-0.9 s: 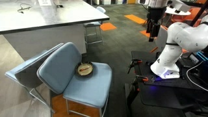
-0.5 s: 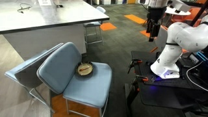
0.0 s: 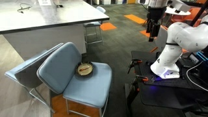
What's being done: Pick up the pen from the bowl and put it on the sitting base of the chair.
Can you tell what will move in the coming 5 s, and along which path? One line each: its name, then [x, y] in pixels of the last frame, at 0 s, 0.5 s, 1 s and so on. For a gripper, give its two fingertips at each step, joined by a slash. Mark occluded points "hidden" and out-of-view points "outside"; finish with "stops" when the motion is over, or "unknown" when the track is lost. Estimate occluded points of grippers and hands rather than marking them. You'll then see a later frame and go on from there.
gripper: [147, 33]/[150, 41] [134, 31]/[135, 39] [109, 36]/[109, 43] [98, 44]/[98, 51] [96, 45]/[96, 52] [95, 46]/[95, 53] [87, 53]/[88, 60] [84, 59]/[86, 65] [83, 62]/[86, 68] [84, 64]/[87, 69] [86, 65]/[88, 70]

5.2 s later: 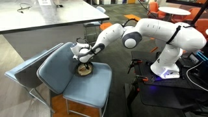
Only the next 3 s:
orange pen: [84, 69] [84, 69] [84, 69] [82, 68] [84, 73] [93, 82] [94, 83]
gripper: [87, 65]/[89, 69] [88, 67]/[88, 68] [87, 67]/[88, 67] [86, 67]/[86, 68] [88, 70]/[88, 71] [97, 78]/[98, 78] [98, 80]/[99, 80]

